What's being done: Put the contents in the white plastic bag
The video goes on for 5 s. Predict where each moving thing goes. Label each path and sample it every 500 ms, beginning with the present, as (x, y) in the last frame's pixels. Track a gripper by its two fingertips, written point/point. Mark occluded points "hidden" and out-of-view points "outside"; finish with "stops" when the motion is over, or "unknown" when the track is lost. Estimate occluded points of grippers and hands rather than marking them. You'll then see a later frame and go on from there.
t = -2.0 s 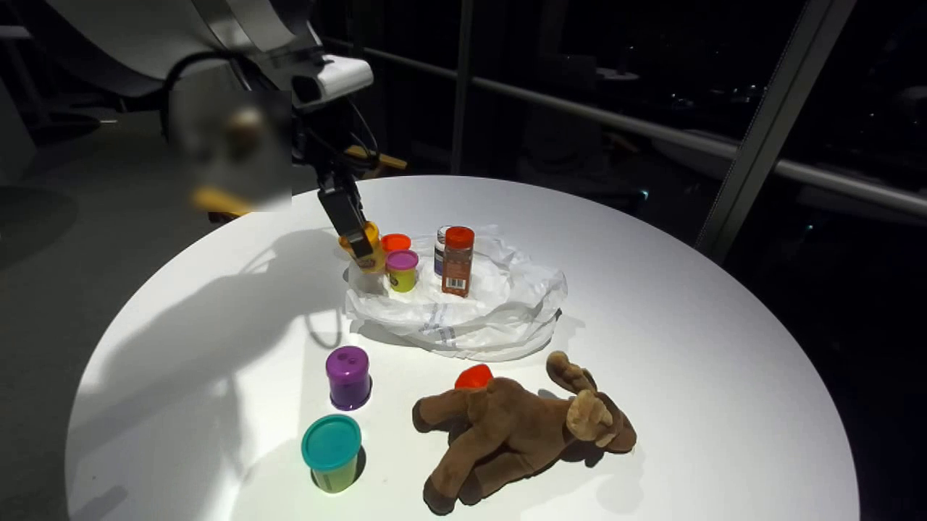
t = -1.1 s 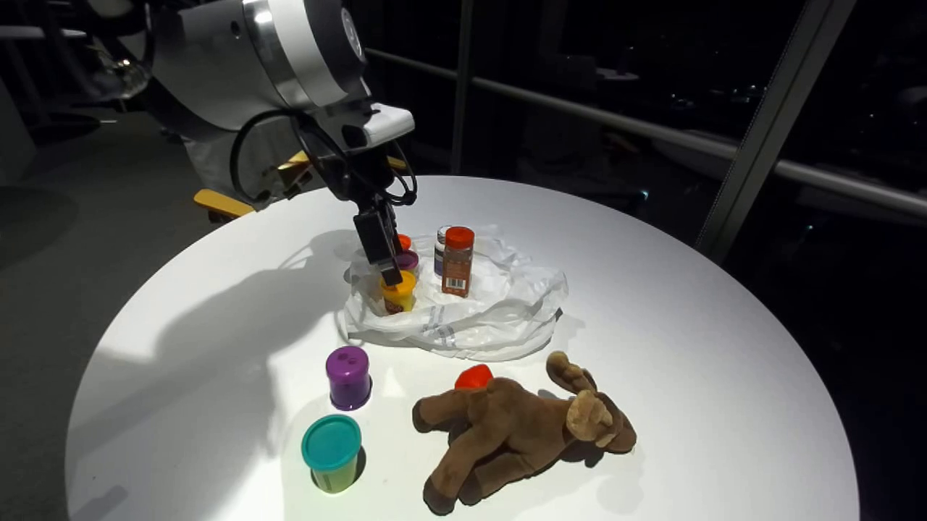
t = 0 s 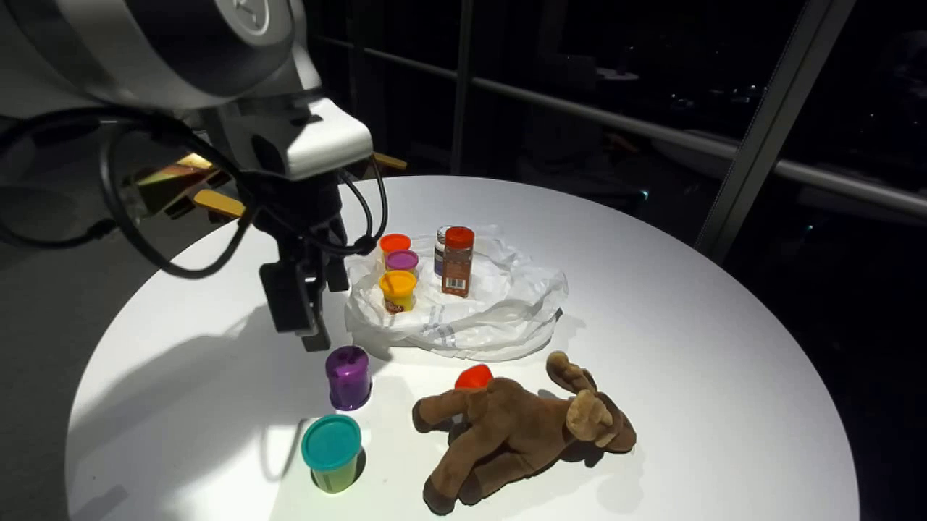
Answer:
purple plastic container: (348, 378) (348, 378) (348, 378) (347, 378) (352, 348) (377, 279) (417, 232) (434, 273) (449, 291) stops
gripper: (322, 343)/(339, 289) (293, 404)/(319, 344) (318, 397)/(342, 339) (341, 387)/(358, 348) (339, 375)/(352, 345) (379, 260)/(386, 233) (412, 233)/(418, 210) (432, 277)/(438, 254) (442, 302)/(450, 279) (438, 312)/(453, 276) (436, 258)/(453, 208)

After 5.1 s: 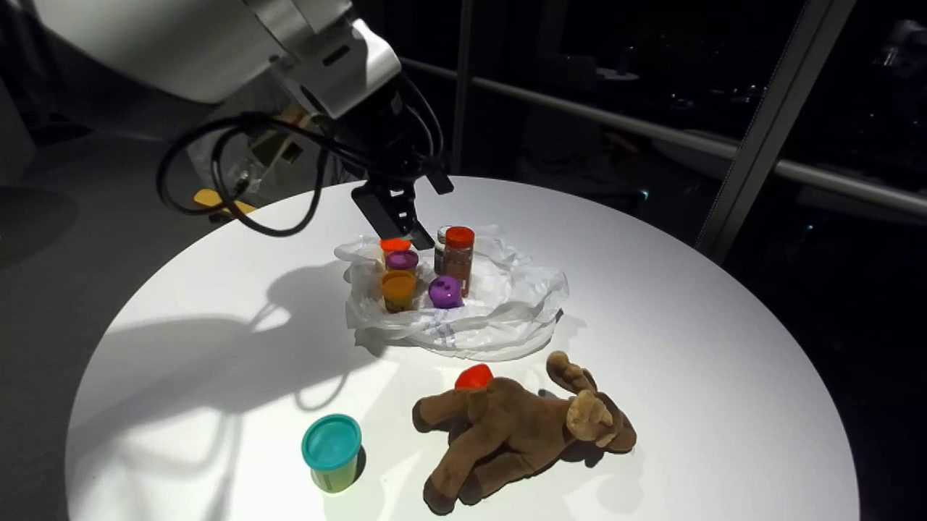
green tub with teal lid: (332, 453) (332, 453) (332, 453) (332, 453) (332, 453) (334, 441) (343, 381) (356, 317) (416, 243) (465, 254) (491, 269)
gripper: (426, 244)/(443, 192) (348, 279)/(368, 226) (286, 387)/(310, 313) (254, 452)/(275, 374) (294, 477)/(308, 403) (328, 481)/(345, 408) (344, 462)/(353, 422) (364, 327)/(369, 302) (426, 239)/(428, 225) (481, 256)/(481, 242) (493, 272)/(494, 256)

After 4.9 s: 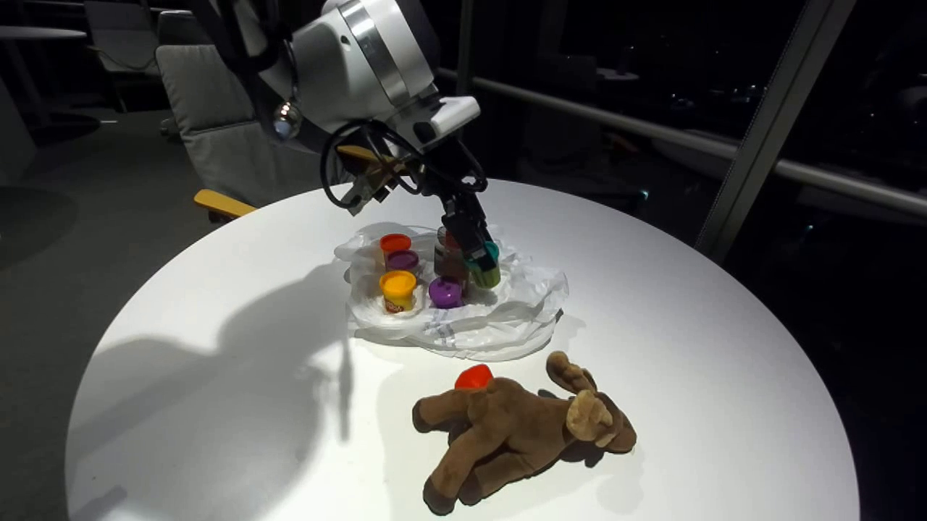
green tub with teal lid: (482, 263) (514, 284) stops
red toy strawberry: (474, 382) (474, 382) (474, 382) (474, 382) (474, 382) (474, 382) (474, 382) (474, 382) (475, 382) (501, 335) (537, 270)
gripper: (491, 268)/(491, 254) (494, 280)/(497, 252) (480, 260)/(491, 225) (426, 239)/(444, 196) (415, 242)/(434, 197) (463, 266)/(481, 223) (471, 343)/(499, 300) (460, 377)/(498, 337) (460, 397)/(498, 360) (478, 399)/(502, 377) (532, 301)/(552, 282)

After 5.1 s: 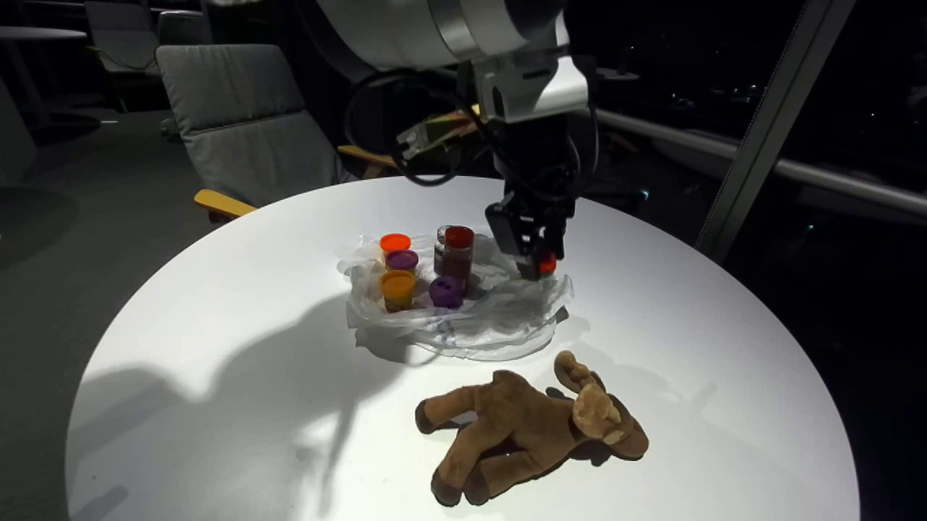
red toy strawberry: (542, 262) (518, 221) (495, 233) (482, 262) (479, 266) (479, 266) (479, 266) (479, 266) hidden hidden hidden
gripper: (535, 280)/(555, 261) (504, 237)/(523, 221) (490, 249)/(508, 233) (488, 239)/(514, 213) (551, 223)/(565, 187) (607, 277)/(594, 235) (589, 366)/(555, 310) (609, 362)/(554, 304) (522, 395)/(482, 338) (508, 415)/(474, 359) (522, 441)/(492, 387)

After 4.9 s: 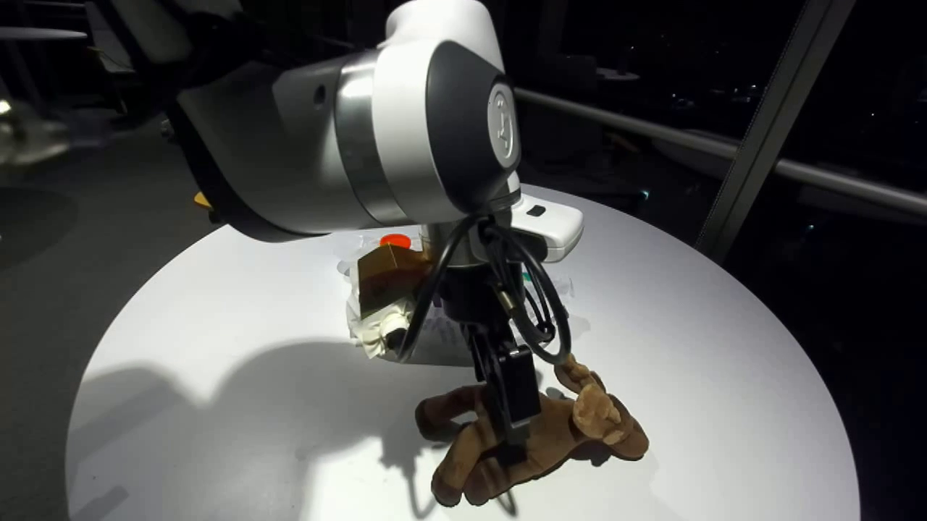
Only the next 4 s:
brown plush moose: (530, 428) (553, 419) (565, 279) (521, 193) (451, 215) (442, 224) stops
gripper: (518, 435)/(486, 380) (548, 429)/(532, 395) (612, 287)/(606, 279) (491, 160)/(489, 157) (447, 211)/(445, 208) (431, 222)/(427, 215) (428, 216)/(418, 197) (453, 160)/(443, 140) (482, 68)/(469, 60)

